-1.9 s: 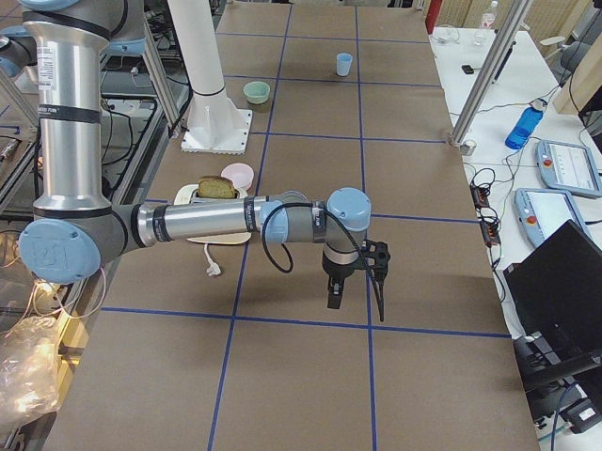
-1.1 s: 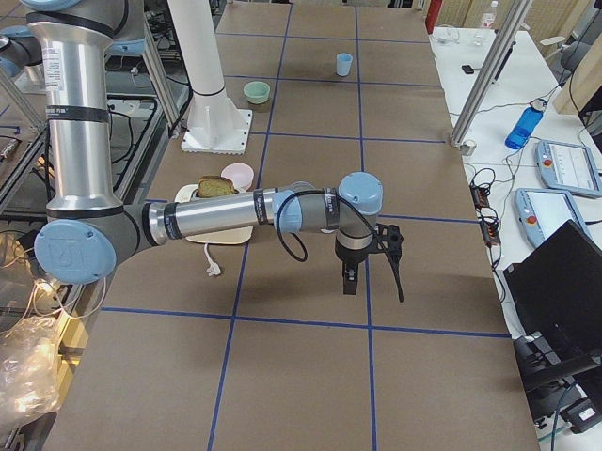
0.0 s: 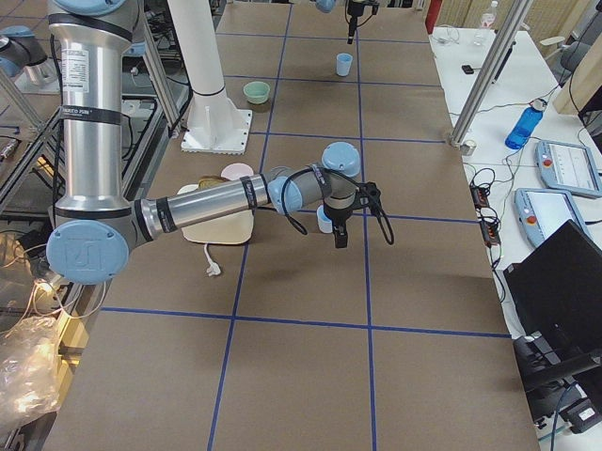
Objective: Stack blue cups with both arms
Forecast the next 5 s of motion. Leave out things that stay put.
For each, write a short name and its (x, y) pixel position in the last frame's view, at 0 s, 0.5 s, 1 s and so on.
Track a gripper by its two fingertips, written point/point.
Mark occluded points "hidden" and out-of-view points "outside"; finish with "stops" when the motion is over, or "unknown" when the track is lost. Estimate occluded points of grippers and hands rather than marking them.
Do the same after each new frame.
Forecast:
light blue cup: (344, 64) (344, 64) (344, 64) (344, 64) (342, 64) (345, 68) (345, 76) (335, 92) (325, 107) (320, 115) (317, 120)
robot's left gripper: (349, 38)/(348, 44) (348, 45)/(347, 51) (345, 50)/(343, 55) (339, 56)/(337, 61) (339, 61)/(339, 61) (344, 60)/(344, 60) (342, 73)/(342, 73) (330, 93)/(330, 93) (320, 106)/(321, 106) (316, 112)/(316, 112) (313, 116)/(314, 117)
robot's right gripper: (333, 219)/(338, 245) (326, 212)/(330, 238) (328, 207)/(331, 232) (330, 206)/(333, 231) (333, 205)/(337, 229) (336, 206)/(340, 229) (335, 209)/(339, 230) (332, 213)/(336, 234) (330, 220)/(332, 234) (327, 219)/(330, 233) (329, 224)/(329, 224)

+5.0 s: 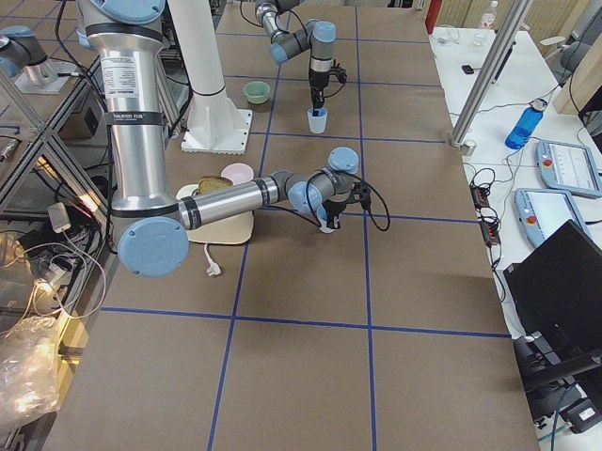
light blue cup: (326, 219) (334, 200) (341, 180) (346, 166) (348, 158) (347, 147) (344, 134) (339, 124) (332, 118) (325, 112) (322, 109)
robot's left gripper: (313, 116)/(314, 117) (315, 116)/(316, 116) (319, 116)/(319, 116) (319, 118)/(319, 118) (318, 120)/(318, 120) (318, 116)/(320, 122) (326, 100)/(329, 109) (340, 82)/(342, 91) (352, 66)/(351, 74) (357, 59)/(355, 66) (357, 58)/(354, 66)
robot's right gripper: (329, 224)/(329, 224) (333, 213)/(333, 213) (345, 180)/(345, 180) (349, 169)/(349, 170) (350, 162)/(350, 163) (351, 157)/(351, 157) (349, 142)/(349, 143) (340, 125)/(340, 126) (332, 116)/(332, 117) (324, 114)/(324, 115) (321, 115)/(321, 115)

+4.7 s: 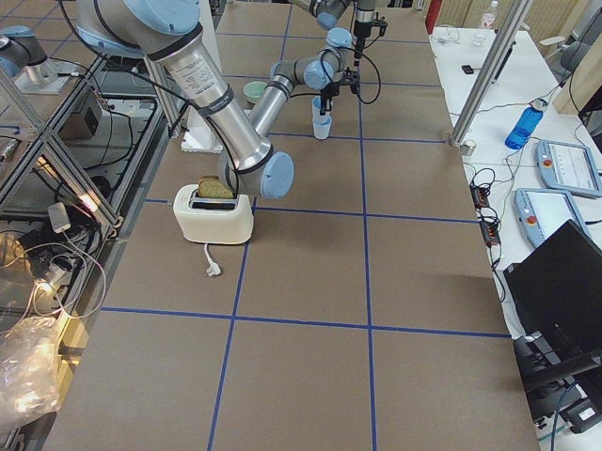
light blue cup: (322, 109) (322, 110) (322, 110) (322, 113) (322, 117) (322, 121) hidden hidden (322, 123) stops
robot's left gripper: (357, 58)/(354, 66) (357, 58)/(354, 66) (357, 59)/(354, 67) (357, 59)/(354, 67) (357, 59)/(354, 66) (364, 48)/(360, 56) (372, 27)/(367, 35) (369, 12)/(364, 20) outside/(362, 7) outside outside
robot's right gripper: (322, 114)/(322, 115) (321, 115)/(321, 115) (322, 115)/(322, 115) (322, 116)/(323, 117) (325, 110)/(325, 119) (341, 104)/(342, 123) (368, 134)/(366, 154) (383, 171)/(381, 193) (365, 236)/(363, 263) (342, 268)/(338, 299) (334, 270)/(329, 301)

